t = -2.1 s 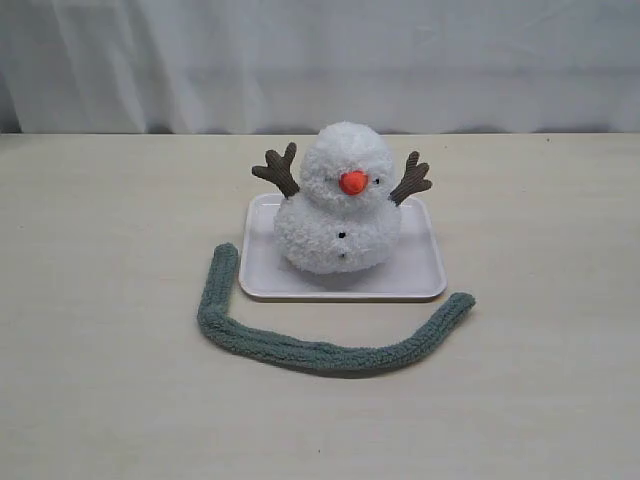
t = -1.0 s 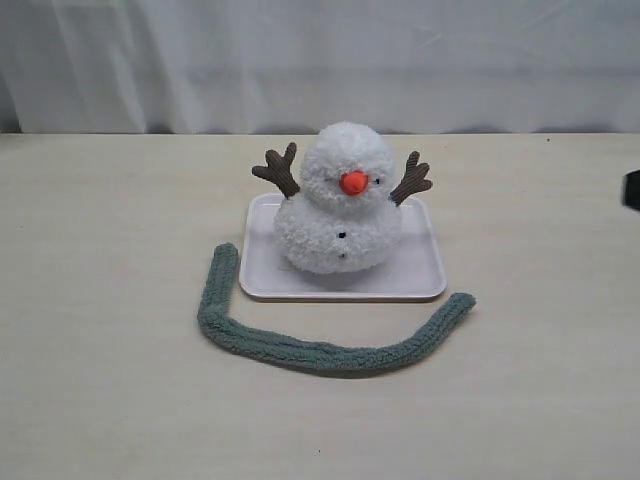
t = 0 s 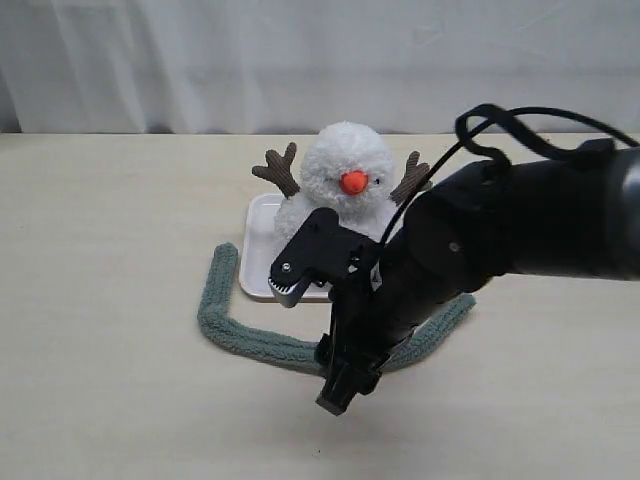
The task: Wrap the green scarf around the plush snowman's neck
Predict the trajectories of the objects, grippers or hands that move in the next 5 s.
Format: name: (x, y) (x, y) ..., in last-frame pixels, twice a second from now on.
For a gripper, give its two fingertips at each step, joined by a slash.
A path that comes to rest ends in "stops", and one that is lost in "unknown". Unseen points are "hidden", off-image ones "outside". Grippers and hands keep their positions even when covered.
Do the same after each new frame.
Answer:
green scarf: (320, 330) (320, 331) (319, 326) (294, 286) (298, 223) (338, 162) (341, 178) (341, 181) stops
robot's right gripper: (327, 376)/(356, 321) (316, 381)/(336, 329) (320, 364)/(331, 333) (298, 262)/(299, 257) (325, 101)/(329, 96) (357, 88)/(361, 85) (367, 131)/(375, 125) (364, 124)/(406, 109) (336, 112)/(380, 105) (351, 110)/(354, 108) (358, 133)/(361, 131)

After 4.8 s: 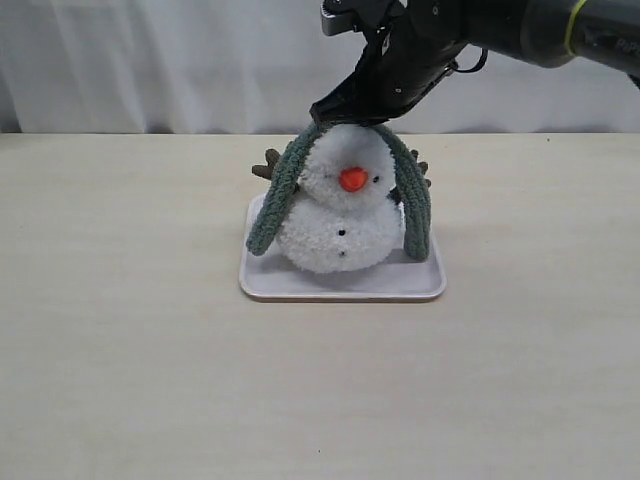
green scarf: (340, 183) (341, 184) (341, 186) (343, 197) (350, 209) (349, 209) (348, 208) (348, 208) (348, 207) (349, 205) (360, 211)
white plush snowman: (340, 202) (340, 203) (340, 204) (345, 208) (355, 213) (355, 210) stops
robot's right gripper: (358, 124)/(361, 122) (354, 115)/(357, 114) (296, 100)/(308, 97) (304, 149)/(308, 149) (305, 169)/(308, 168) (300, 130)/(335, 120) (252, 225)/(308, 205) (217, 301)/(275, 298) (235, 270)/(286, 273) (244, 259)/(270, 261) (277, 272)/(280, 272)

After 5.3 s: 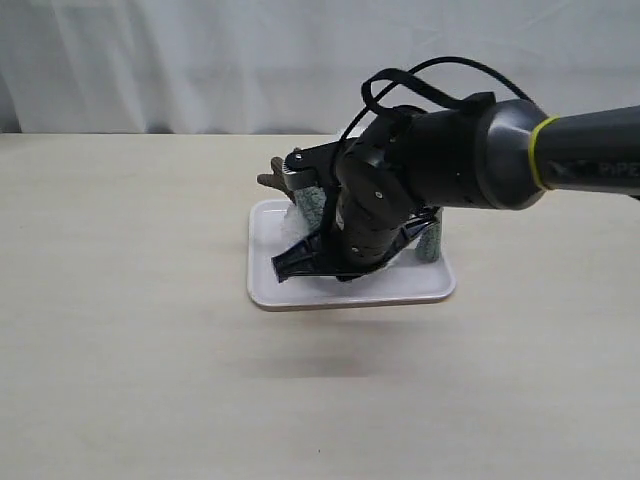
green scarf: (366, 214) (369, 217) (368, 220) (367, 222) (367, 223) (367, 224) (368, 228) (367, 238) (362, 239) (358, 238) (354, 238)
robot's right gripper: (336, 270)/(340, 269) (373, 301)/(376, 300) (359, 296)/(402, 276) (450, 251)/(501, 238) (412, 220)/(453, 208) (425, 228)/(429, 227) (434, 247)/(438, 245) (410, 277)/(413, 276) (401, 281)/(405, 279) (375, 269)/(382, 269) (338, 284)/(368, 286)

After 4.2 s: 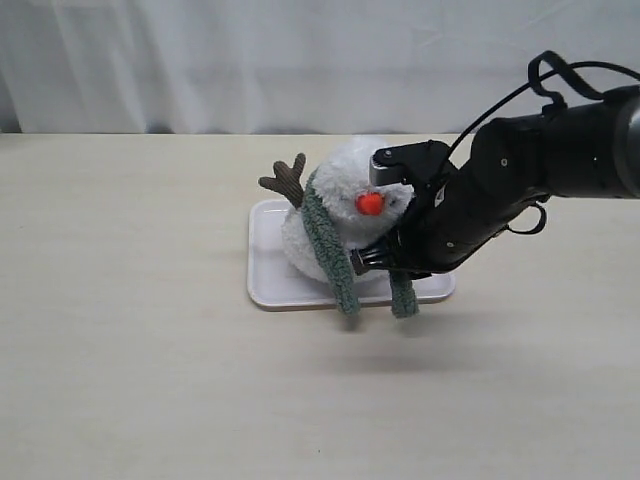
green scarf: (361, 238) (357, 238) (353, 238) (349, 238) (347, 236) (344, 235) (350, 236) stops
white plush snowman: (353, 213) (352, 213) (351, 212) (349, 211) (344, 208) (340, 204) stops
white tray: (348, 253) (348, 253) (348, 253) (346, 252) (342, 249) (339, 245) stops
robot's right gripper: (394, 274)/(400, 273) (358, 275)/(365, 275) (325, 288)/(366, 287) (309, 300)/(354, 294) (325, 309)/(343, 307) (321, 326)/(335, 322) (299, 324)/(313, 320) (350, 192)/(354, 189) (552, 56)/(556, 52) outside outside

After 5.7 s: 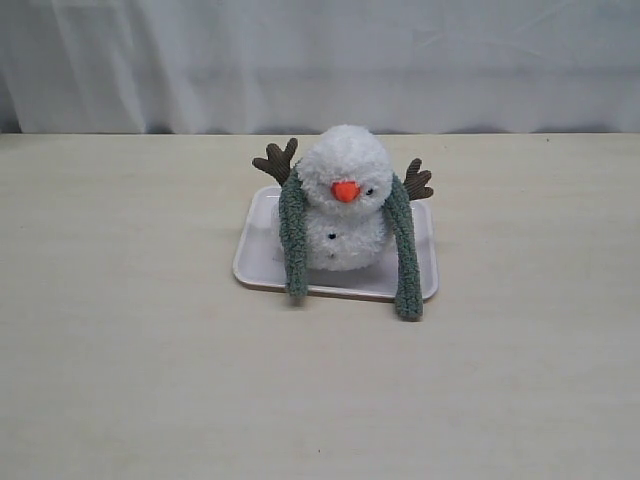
green scarf: (351, 236) (351, 236) (351, 236) (351, 236) (351, 236) (351, 236) (351, 236) (351, 235) (353, 227) (350, 222) (338, 226)
robot's right gripper: outside outside outside outside outside (439, 204)/(496, 193) (378, 264)/(421, 251) (395, 269)/(436, 259) (417, 272)/(420, 271) (400, 246)/(404, 246) (347, 257)/(351, 257)

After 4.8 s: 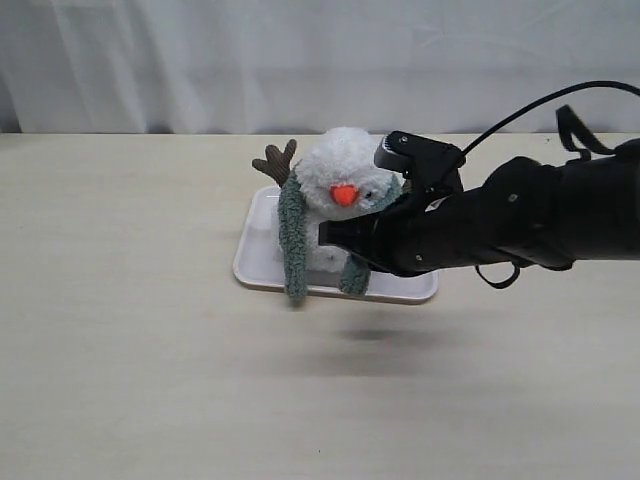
green scarf: (338, 225) (337, 228) (338, 231) (341, 233) (344, 235) (343, 234) (348, 236) (358, 239) (367, 243) stops
white plush snowman: (338, 205) (339, 204) (339, 204) (339, 204) (339, 204) (339, 205) (340, 207) (346, 212) (352, 217) (355, 218) (354, 213)
white tray: (338, 245) (338, 245) (338, 245) (338, 245) (338, 245) (338, 245) (339, 246) (342, 248) (346, 251) stops
robot's right gripper: (356, 253)/(360, 253) (332, 271)/(363, 271) (296, 320)/(346, 306) (247, 277)/(299, 255) (290, 300)/(334, 284) (270, 292)/(311, 278) (288, 298)/(292, 296) (345, 297)/(347, 294) (388, 305)/(391, 302) (389, 312)/(400, 298) (364, 267)/(397, 231)

